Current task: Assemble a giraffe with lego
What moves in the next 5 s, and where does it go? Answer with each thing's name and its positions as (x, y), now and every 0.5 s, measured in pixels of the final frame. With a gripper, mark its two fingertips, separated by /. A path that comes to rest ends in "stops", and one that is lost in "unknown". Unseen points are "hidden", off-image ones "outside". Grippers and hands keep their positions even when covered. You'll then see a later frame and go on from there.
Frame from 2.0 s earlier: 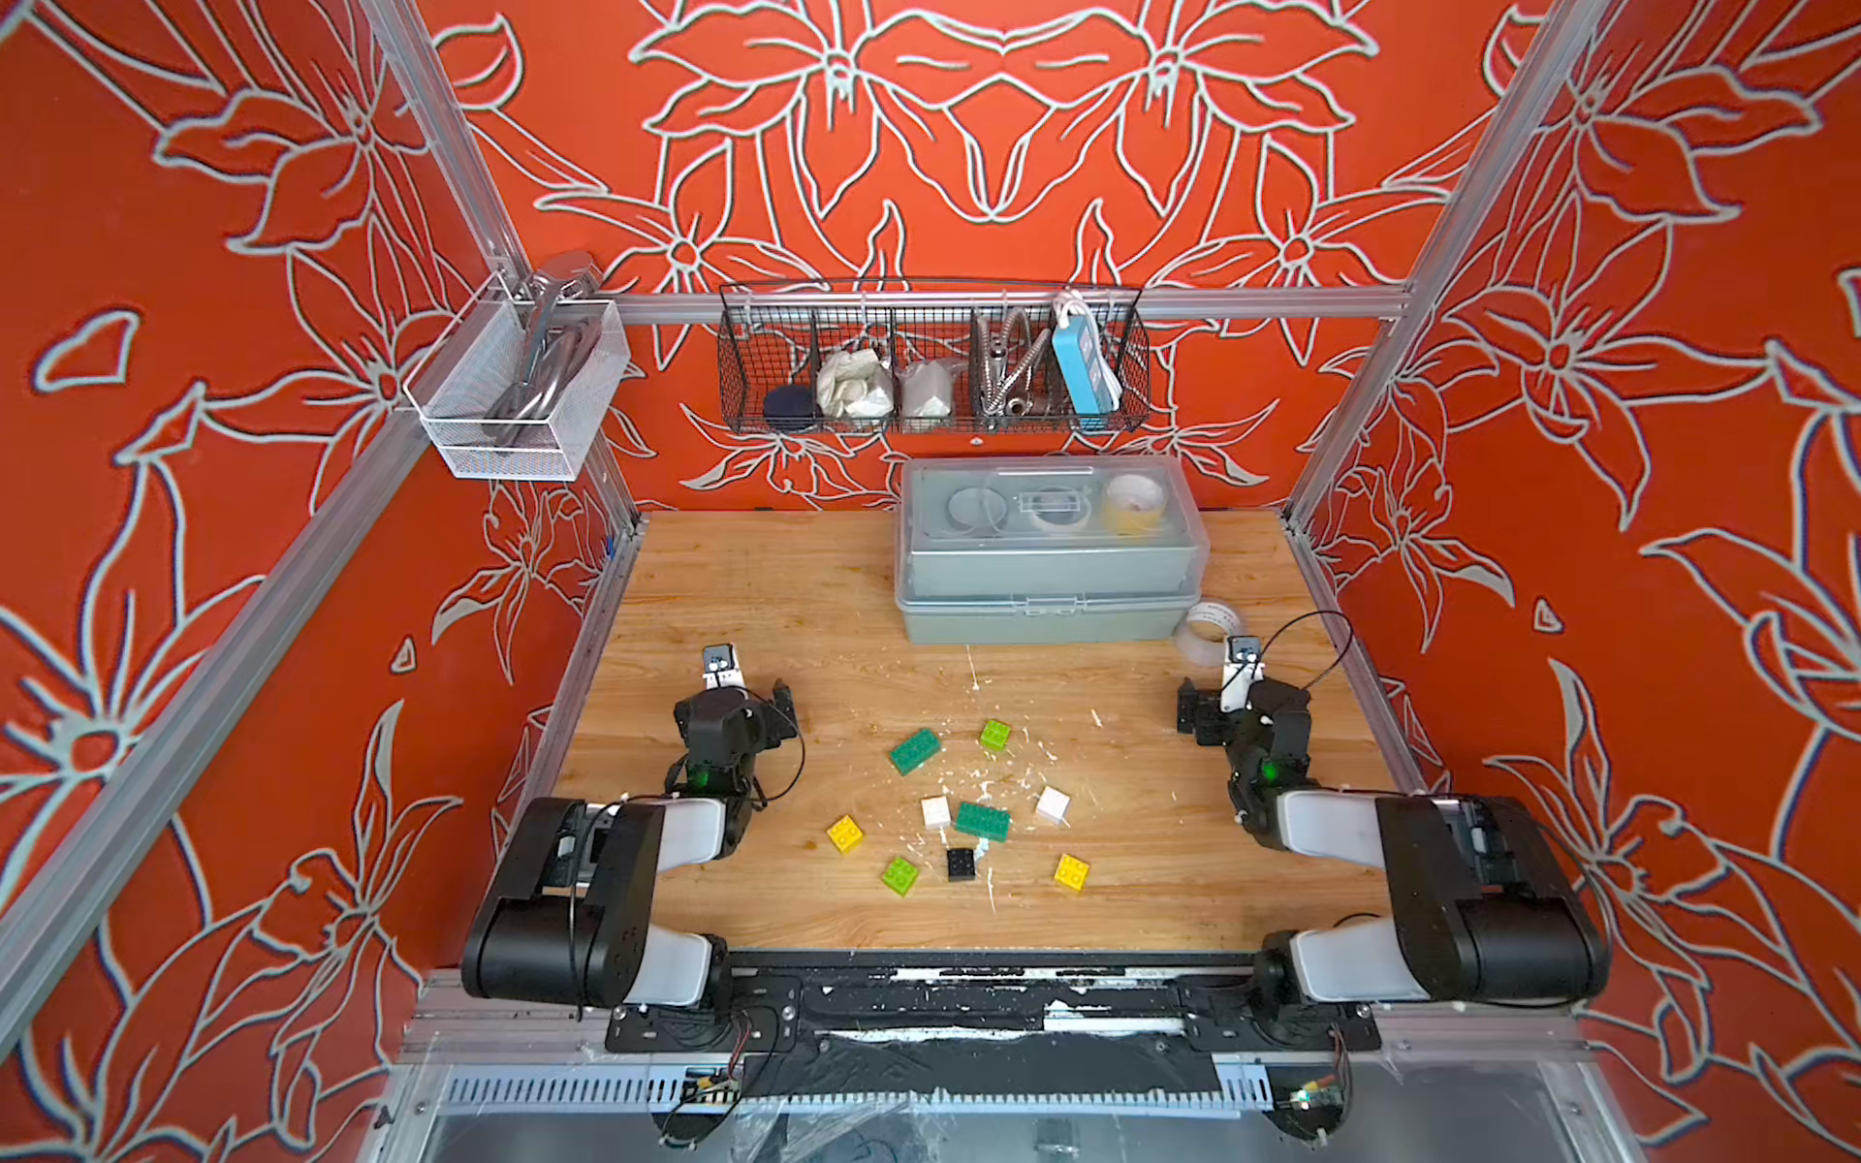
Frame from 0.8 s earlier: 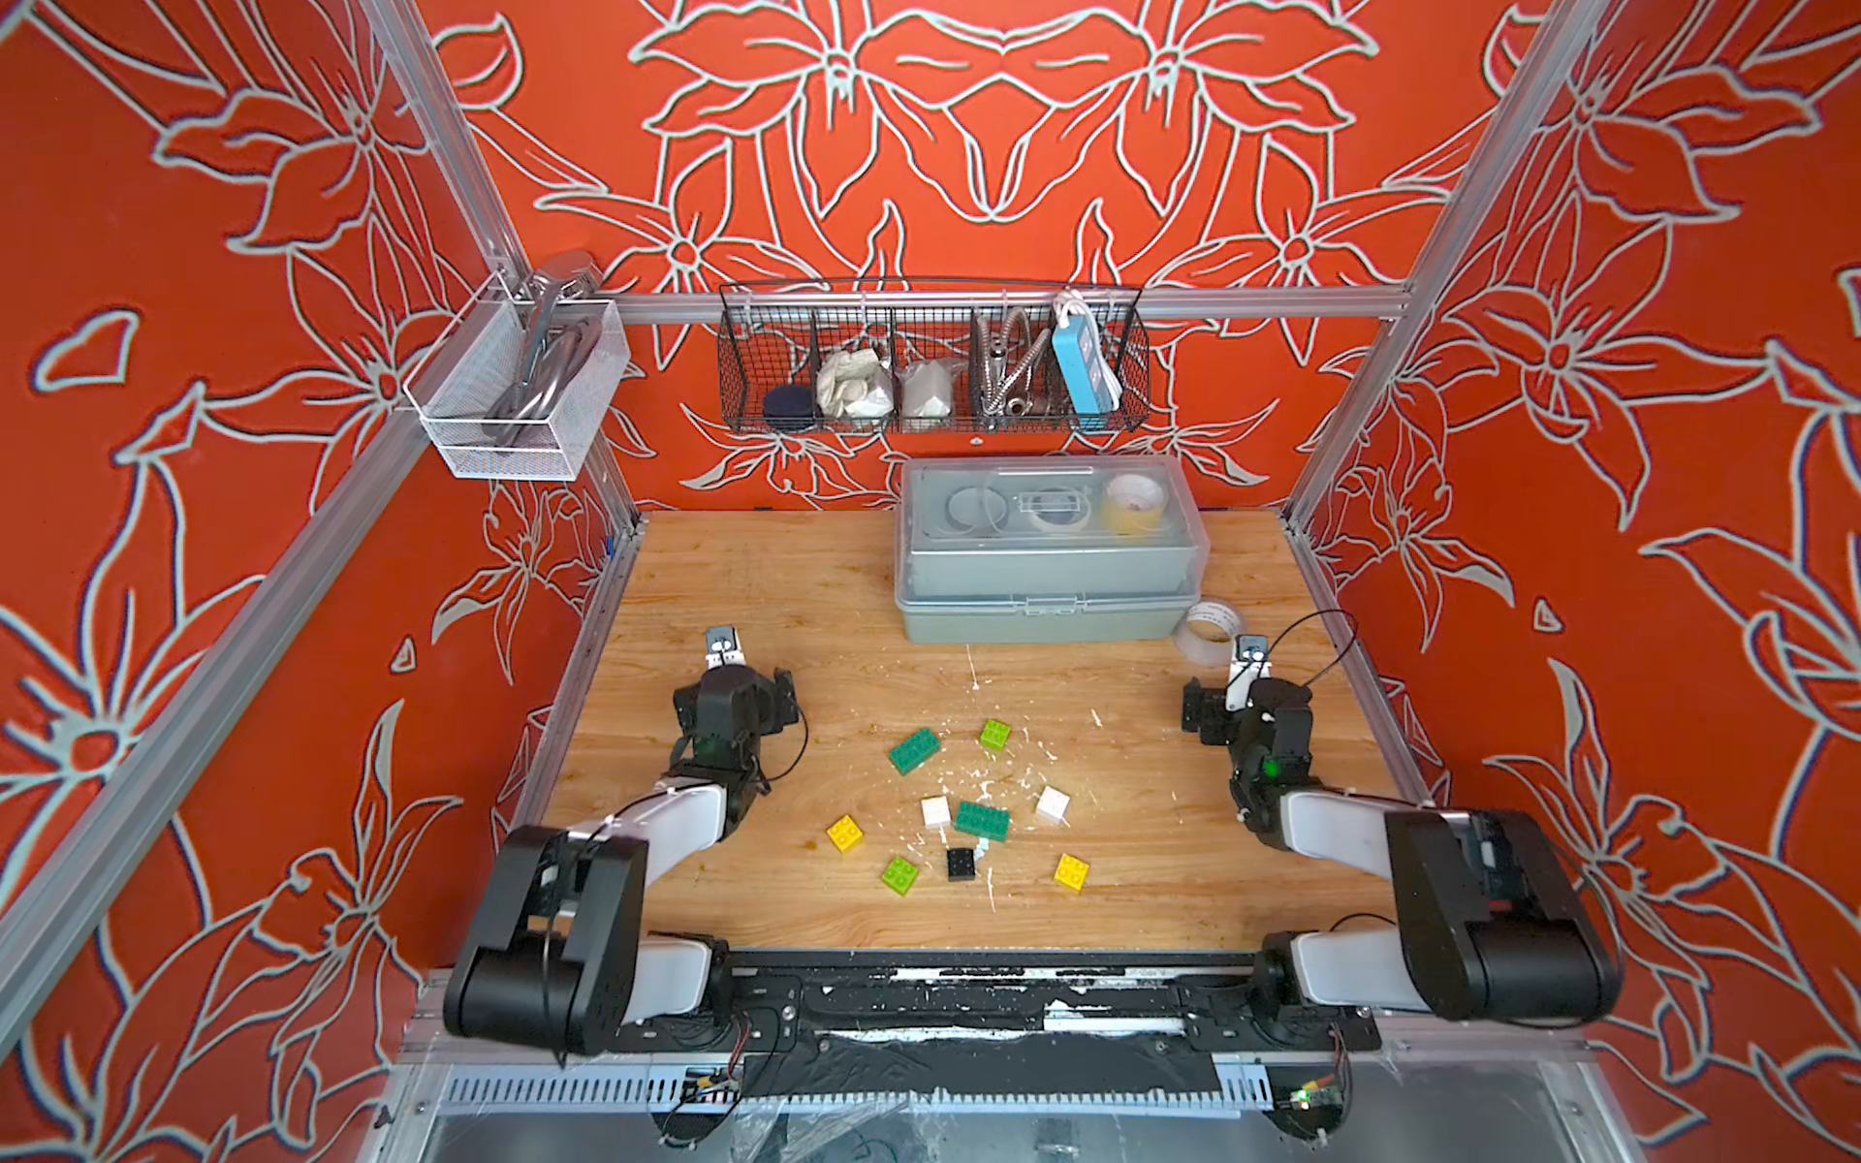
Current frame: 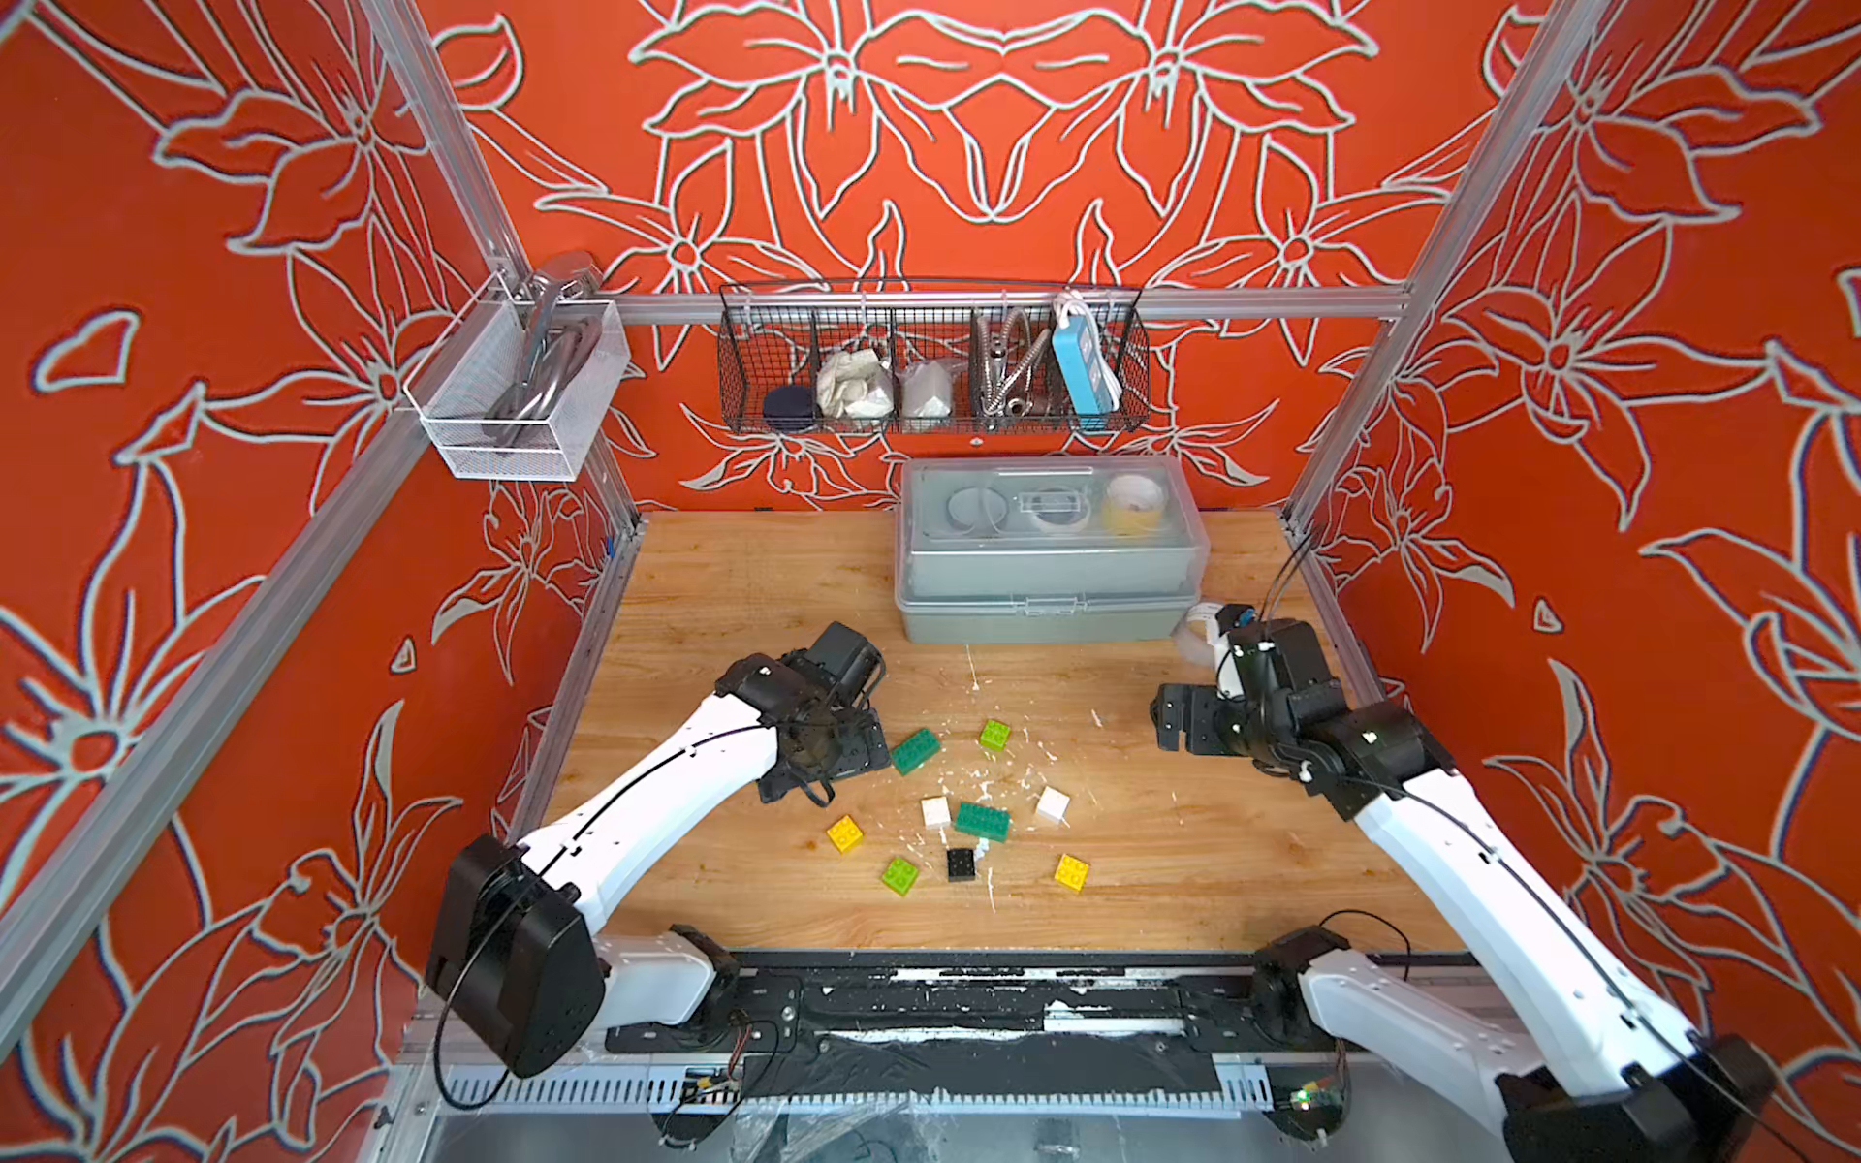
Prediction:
yellow square lego brick: (843, 834) hidden hidden hidden hidden hidden hidden hidden (936, 805) stops
robot's left gripper: (792, 780)/(869, 757) (785, 878)/(858, 838) (821, 857)/(876, 826) (833, 848)/(871, 826) (838, 849)/(862, 834) (866, 810)/(886, 804) (925, 809)/(945, 807) (928, 809)/(948, 807) (930, 814)/(949, 811) (930, 819)/(949, 816) (913, 815)/(959, 807)
robot's right gripper: (1155, 706)/(1236, 709) (1125, 737)/(1201, 732) (1117, 730)/(1192, 725) (1117, 729)/(1192, 723) (1124, 725)/(1198, 721) (1129, 735)/(1202, 735) (1139, 745)/(1212, 752) stops

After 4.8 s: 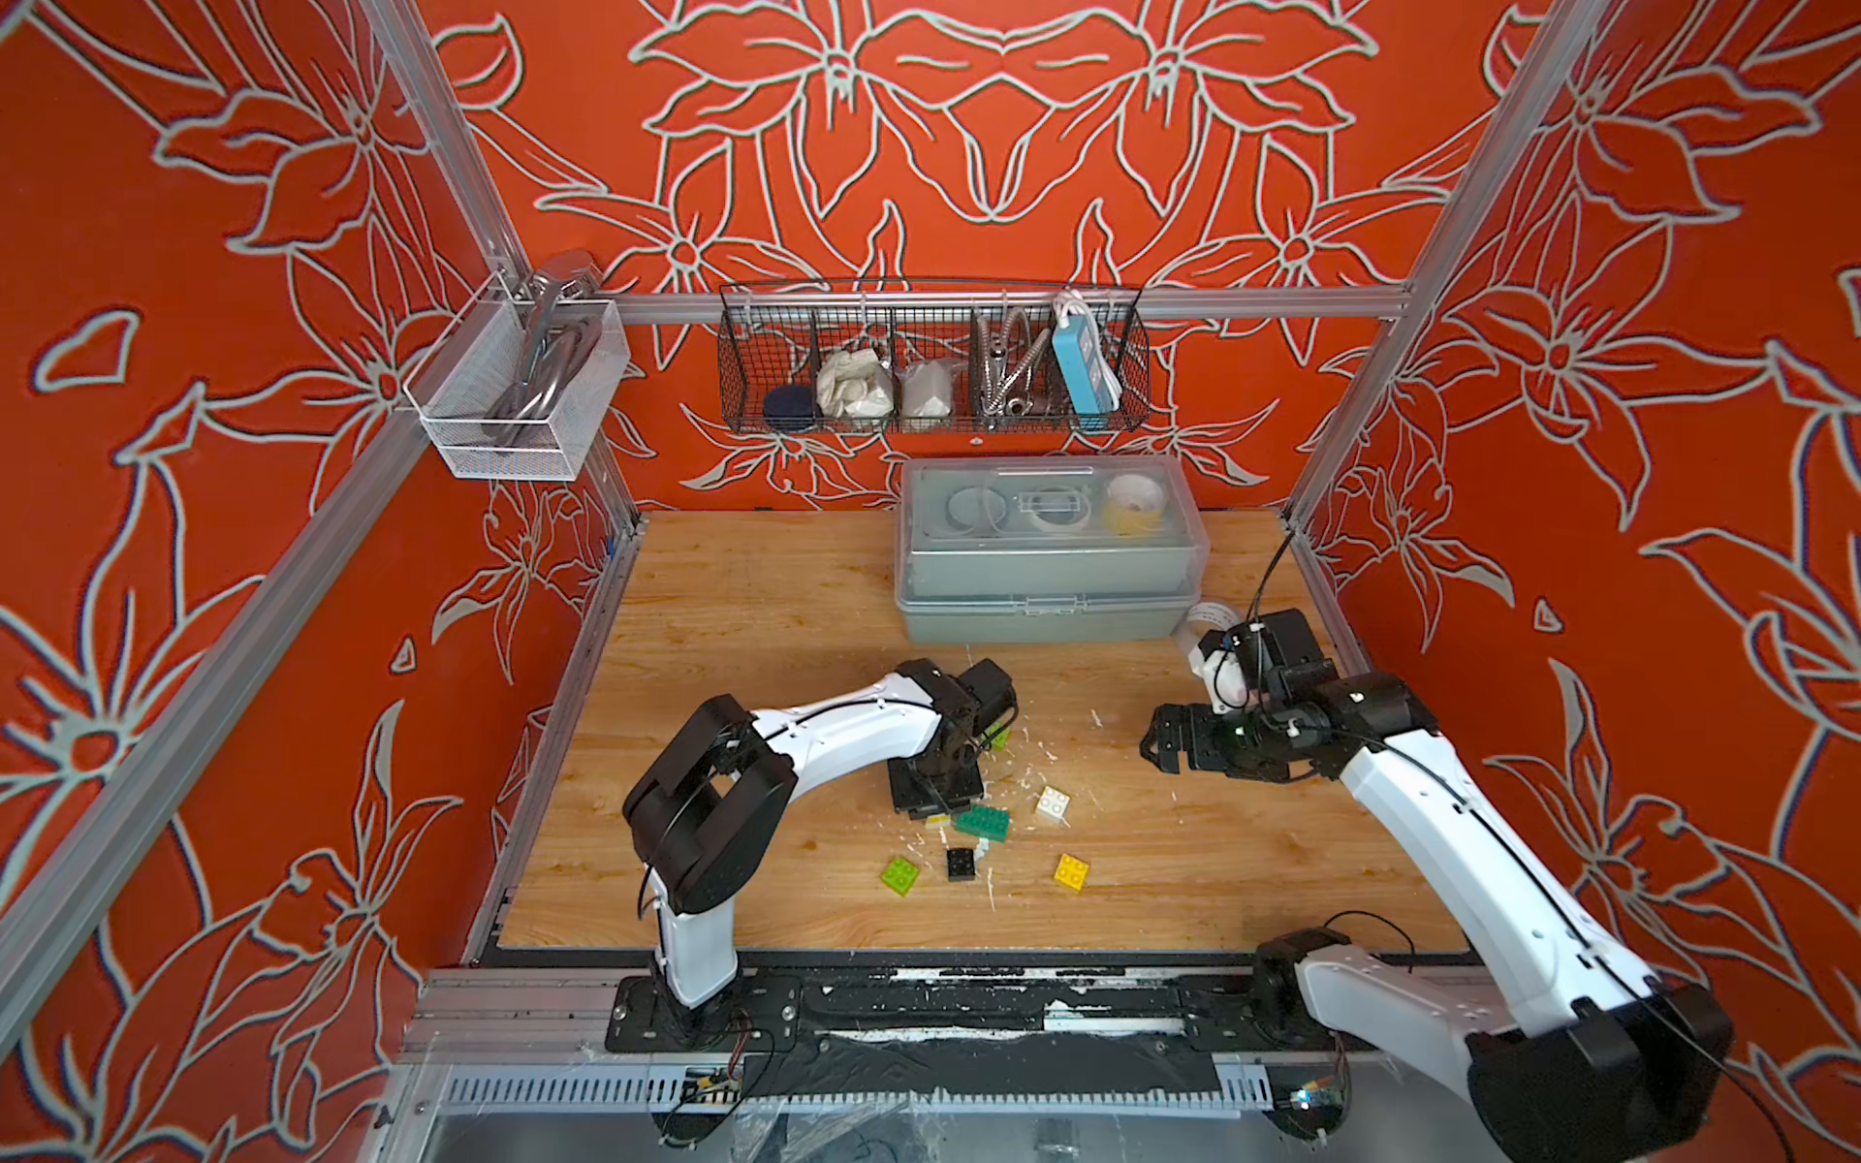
white square lego brick: (1053, 802) (1053, 802) (1053, 802) (1053, 802) (1062, 807) (1081, 806) (1089, 840) (1088, 866) (1075, 879) (1060, 858) (1056, 834)
robot's left gripper: (929, 819)/(949, 815) (906, 801)/(967, 789) (859, 820)/(922, 804) (845, 816)/(907, 798) (845, 814)/(907, 797) (860, 813)/(923, 799) (888, 836)/(959, 839) (848, 814)/(921, 814) (828, 800)/(901, 799) stops
robot's right gripper: (1144, 749)/(1218, 757) (1135, 748)/(1209, 753) (1056, 792)/(1126, 793) (1030, 807)/(1088, 811) (1045, 803)/(1072, 803) (1066, 808)/(1091, 804) (1072, 835)/(1096, 825) (1081, 856)/(1109, 858) (1065, 877)/(1092, 887) (1052, 847)/(1078, 857) (1053, 820)/(1080, 825)

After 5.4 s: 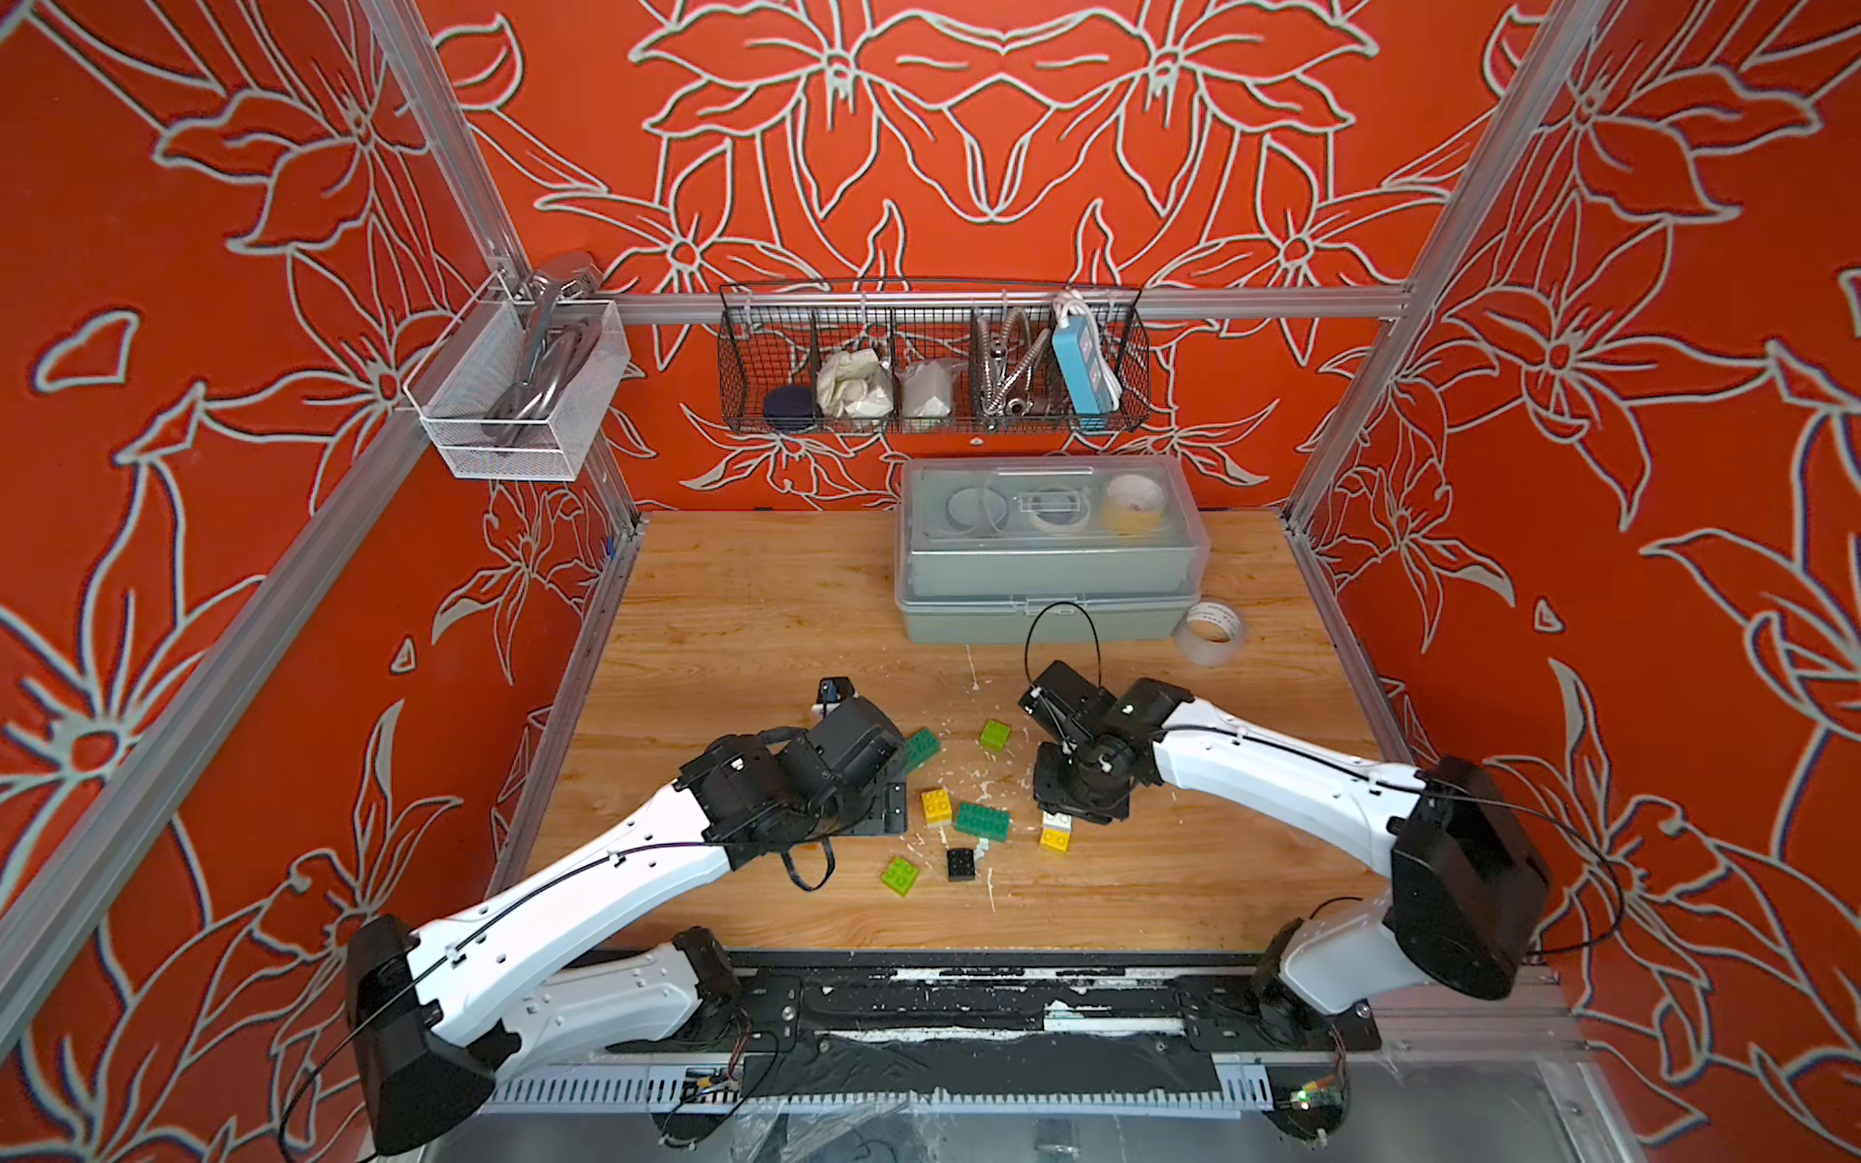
robot's left gripper: (827, 795)/(899, 794) (823, 791)/(896, 791) (823, 789)/(894, 789) (820, 785)/(892, 785) (821, 778)/(897, 777) (826, 763)/(907, 756) (862, 761)/(933, 733) (899, 766)/(959, 729) (894, 769)/(953, 733) (892, 770)/(942, 739) (899, 766)/(934, 745)
robot's right gripper: (1044, 802)/(1072, 809) (1045, 807)/(1072, 816) (1047, 818)/(1073, 828) (1049, 819)/(1075, 830) (1041, 819)/(1074, 826) (1038, 788)/(1101, 799) (1069, 762)/(1142, 773) (1092, 747)/(1162, 759) stops

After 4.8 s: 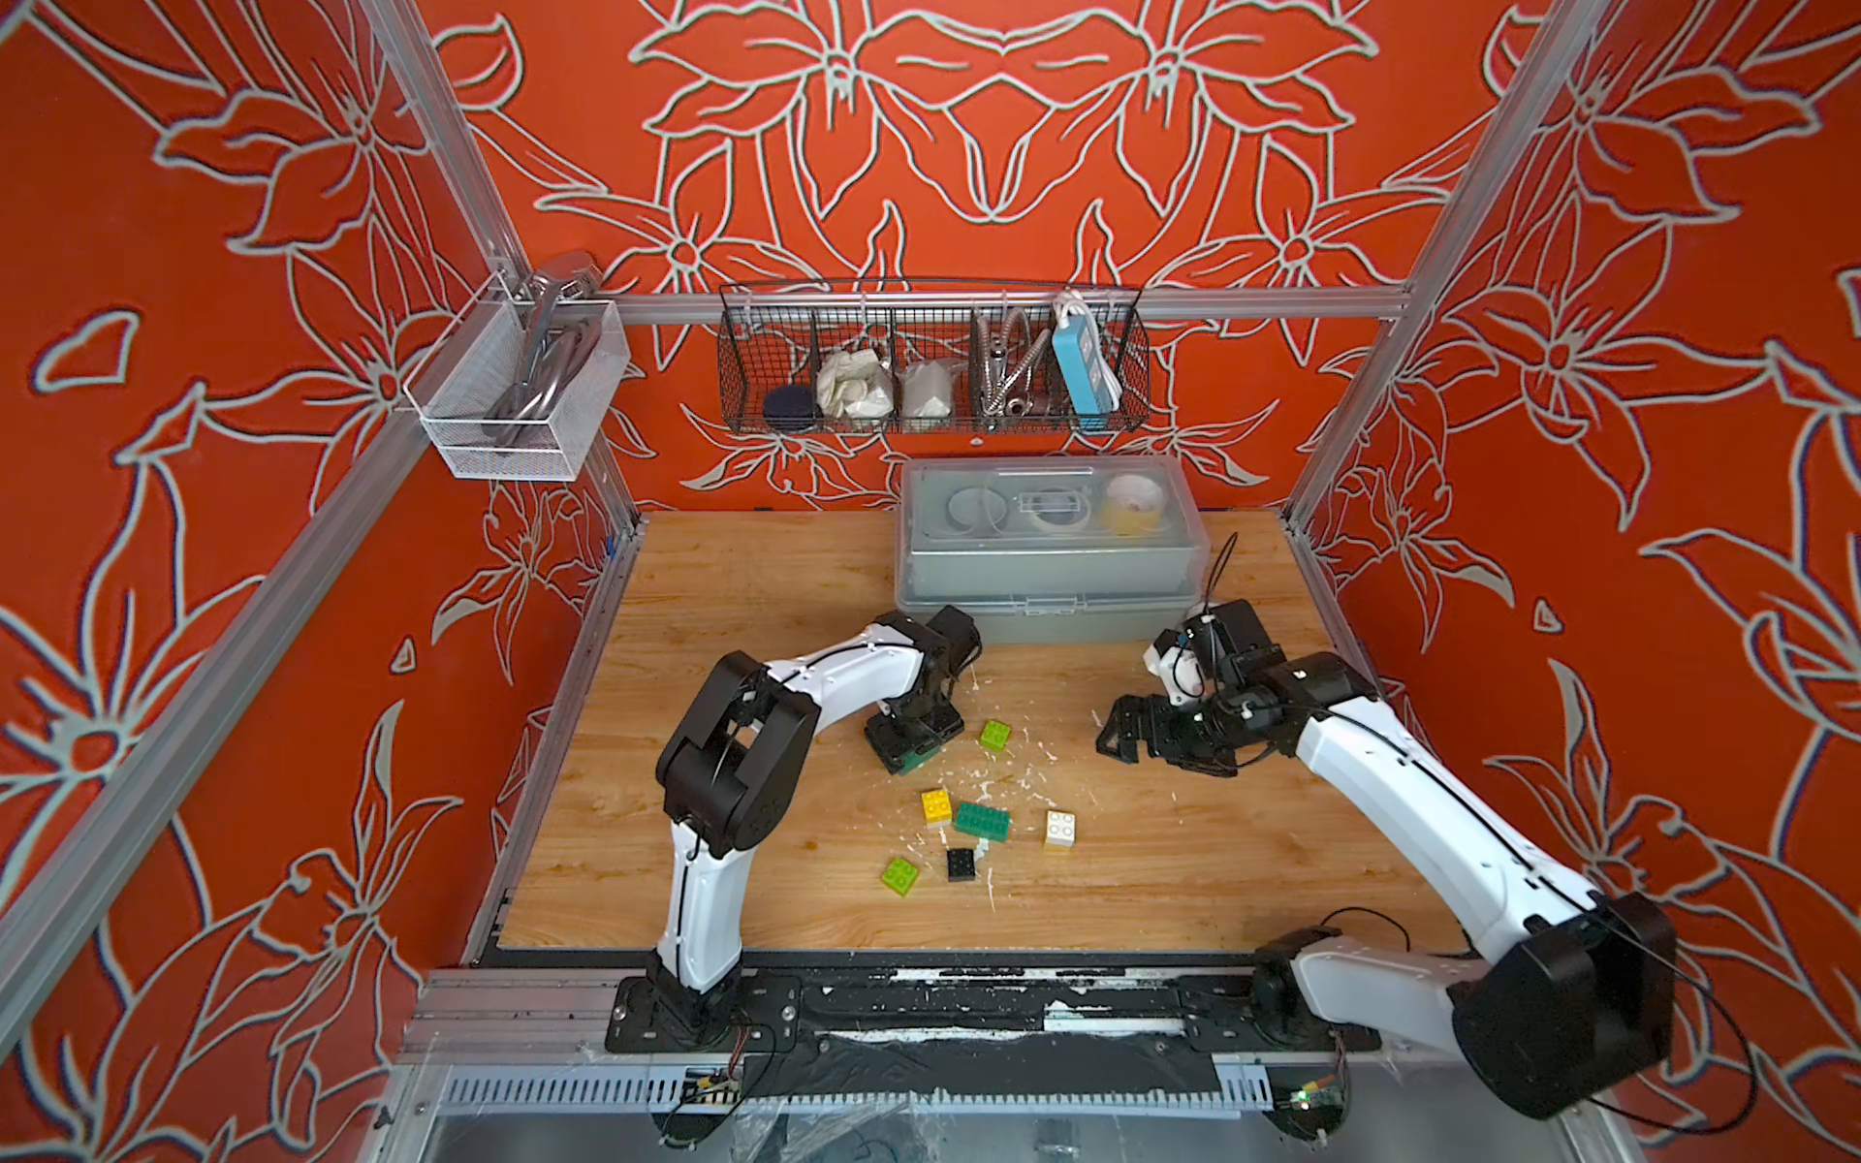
yellow square lego brick: (936, 805) (936, 805) (936, 805) (936, 805) (936, 805) (936, 805) (936, 805) (952, 806) (996, 810) (1009, 825) (1016, 827)
white square lego brick: (936, 811) (936, 811) (936, 811) (936, 811) (936, 811) (936, 811) (936, 811) (952, 812) (996, 816) (1009, 831) (1016, 833)
dark green long lego brick: (919, 753) (924, 764) (934, 780) (948, 795) (948, 797) (949, 798) (951, 800) (965, 800) (1002, 802) (1017, 816) (1025, 817)
robot's left gripper: (896, 768)/(936, 744) (888, 765)/(926, 747) (911, 791)/(955, 776) (927, 802)/(971, 788) (928, 807)/(971, 793) (929, 808)/(974, 798) (933, 809)/(977, 798) (933, 804)/(978, 793) (990, 808)/(1038, 797) (1015, 826)/(1062, 814) (1001, 825)/(1048, 818)
robot's right gripper: (1099, 746)/(1166, 758) (1105, 745)/(1172, 758) (1110, 747)/(1178, 760) (1111, 744)/(1180, 758) (1113, 741)/(1182, 757) (1116, 740)/(1185, 756) (1118, 740)/(1187, 756) (1123, 735)/(1193, 751) (1144, 734)/(1216, 754) stops

